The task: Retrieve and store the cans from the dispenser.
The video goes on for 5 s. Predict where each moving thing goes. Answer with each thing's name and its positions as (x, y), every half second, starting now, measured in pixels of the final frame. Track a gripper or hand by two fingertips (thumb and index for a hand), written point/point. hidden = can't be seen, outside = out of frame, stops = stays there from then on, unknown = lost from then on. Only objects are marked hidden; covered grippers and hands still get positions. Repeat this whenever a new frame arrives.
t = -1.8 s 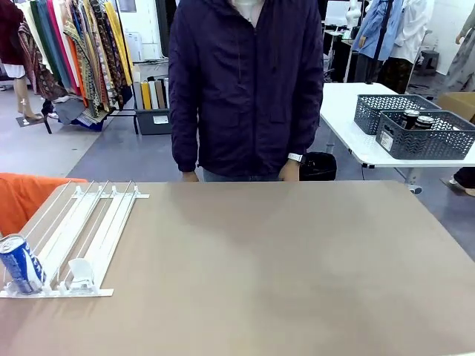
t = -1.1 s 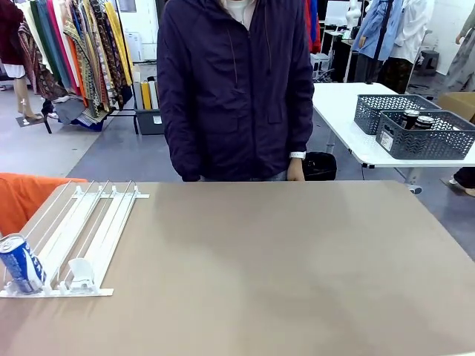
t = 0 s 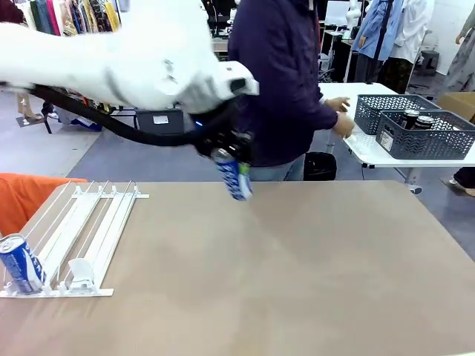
blue Pocari Sweat can: (232, 175) (251, 228) (243, 231) stops
dark gray plastic basket: (396, 114) (393, 113) (436, 65) (420, 121) (405, 177) (393, 221) stops
human hand on the left: (353, 124)/(353, 131) (381, 111)/(380, 119) (402, 71)/(409, 75) (379, 105)/(382, 115) (357, 140)/(355, 156) (320, 169)/(315, 189) (224, 182)/(220, 191) (217, 184)/(213, 192) (210, 186)/(205, 194) (222, 177)/(220, 186) (251, 188)/(246, 195)
human hand on the right: (347, 111)/(350, 99) (356, 94)/(364, 92) (375, 65)/(388, 62) (381, 103)/(392, 99) (388, 140)/(396, 136) (378, 171)/(384, 169) (304, 179)/(309, 186) (300, 180)/(305, 188) (296, 181)/(301, 189) (296, 181)/(301, 190) (305, 180)/(310, 189)
robot's left gripper: (245, 174)/(225, 170) (263, 230)/(243, 222) (255, 234)/(236, 224) (254, 236)/(236, 227) (261, 232)/(231, 218) (246, 184)/(211, 176) (132, 133)/(99, 144) outside outside outside outside

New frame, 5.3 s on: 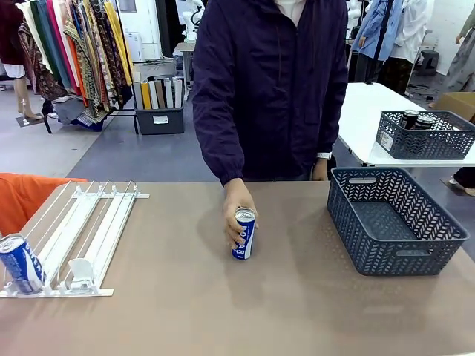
blue Pocari Sweat can: (243, 234) (343, 193) (383, 193) (382, 205) stops
blue Pocari Sweat can: (22, 265) (22, 265) (22, 265) (22, 265) (22, 265) (22, 265) (22, 265) (23, 265) (22, 263) (17, 246) (8, 217)
human hand on the left: (258, 225)/(244, 231) (354, 181)/(354, 193) (388, 177)/(397, 191) (330, 166)/(333, 175) (246, 167)/(242, 174) (200, 184)/(195, 192) (199, 187)/(194, 195) (201, 185)/(197, 194) (215, 184)/(211, 193) (223, 184)/(218, 193) (223, 182)/(219, 192)
human hand on the right: (313, 179)/(318, 188) (323, 178)/(327, 187) outside (321, 182)/(326, 191) (306, 181)/(311, 190) (290, 180)/(296, 189) (291, 181)/(296, 189) (293, 181)/(298, 190) (303, 182)/(308, 191) (311, 183)/(315, 192) (313, 184)/(317, 193)
robot's left gripper: outside outside outside (19, 220)/outside (35, 243)/outside (33, 255)/outside (34, 259)/outside (29, 262)/(3, 261) (28, 262)/(4, 261) (10, 248)/outside outside

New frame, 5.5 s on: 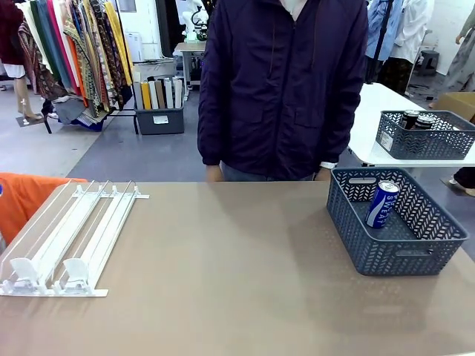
blue Pocari Sweat can: (0, 189) (36, 188) (186, 186) (245, 223) (243, 228) (242, 233) (242, 236) (242, 236) (242, 236) (257, 228) (321, 192)
human hand on the left: (223, 181)/(219, 191) (221, 184)/(216, 192) (219, 186)/(215, 194) (219, 186)/(214, 194) (219, 186)/(214, 194) (218, 186)/(214, 194) (218, 186)/(214, 194) (217, 186)/(212, 194) (231, 179)/(222, 191) (257, 182)/(247, 199) (325, 169)/(323, 185)
human hand on the right: (314, 185)/(318, 194) (306, 184)/(311, 193) (308, 184)/(312, 193) (307, 184)/(312, 193) (306, 184)/(311, 193) (306, 185)/(310, 194) (305, 185)/(310, 194) (304, 185)/(309, 194) (304, 185)/(308, 194) (305, 183)/(310, 192) (309, 180)/(314, 189)
robot's left gripper: outside (10, 166)/outside (212, 186)/(193, 181) (251, 223)/(234, 215) (249, 232)/(232, 223) (249, 234)/(232, 225) (255, 232)/(228, 218) (263, 205)/(232, 192) (184, 124)/(154, 125) outside outside

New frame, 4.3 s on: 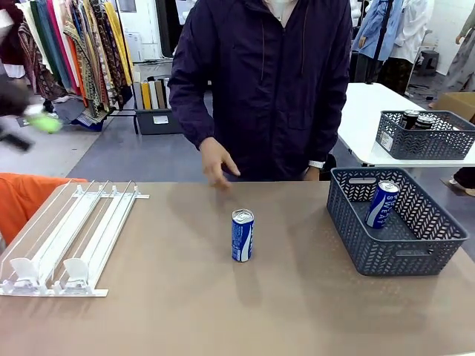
blue Pocari Sweat can: (242, 236) (279, 217) (363, 170) (357, 185) (354, 194) (354, 194) (354, 194) (354, 194) (354, 194) hidden hidden
dark gray plastic basket: (393, 221) (393, 221) (393, 221) (393, 221) (393, 221) (393, 221) (393, 221) (393, 221) (393, 221) (391, 191) (387, 142)
human hand on the left: (239, 175)/(229, 189) (284, 192)/(274, 213) (357, 149)/(361, 158) (306, 158)/(305, 166) (255, 170)/(251, 177) (205, 185)/(200, 194) (229, 182)/(223, 191) (290, 173)/(284, 192) (335, 177)/(333, 202) (354, 163)/(356, 185) (370, 125)/(373, 140)
human hand on the right: (304, 185)/(308, 194) (308, 180)/(313, 189) (308, 180)/(313, 189) (299, 181)/(304, 190) (292, 181)/(297, 190) (288, 180)/(293, 189) (332, 166)/(344, 165) (374, 177)/(388, 178) (399, 184)/(415, 186) outside outside
robot's left gripper: (54, 130)/(34, 147) outside outside stops

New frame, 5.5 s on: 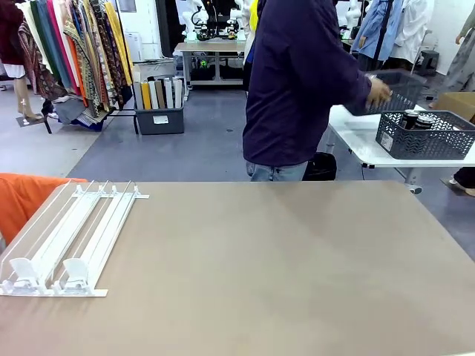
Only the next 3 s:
dark gray plastic basket: (382, 92) (385, 112) (395, 114) stops
human hand on the left: (387, 87)/(390, 95) (381, 102)/(381, 113) (354, 125)/(351, 134) (240, 173)/(234, 181) (213, 185)/(207, 194) (211, 189)/(205, 197) (209, 192)/(204, 200)
human hand on the right: outside outside (343, 113)/(348, 110) (309, 167)/(314, 173) (301, 179)/(306, 188) (298, 181)/(303, 189) (296, 182)/(301, 191)

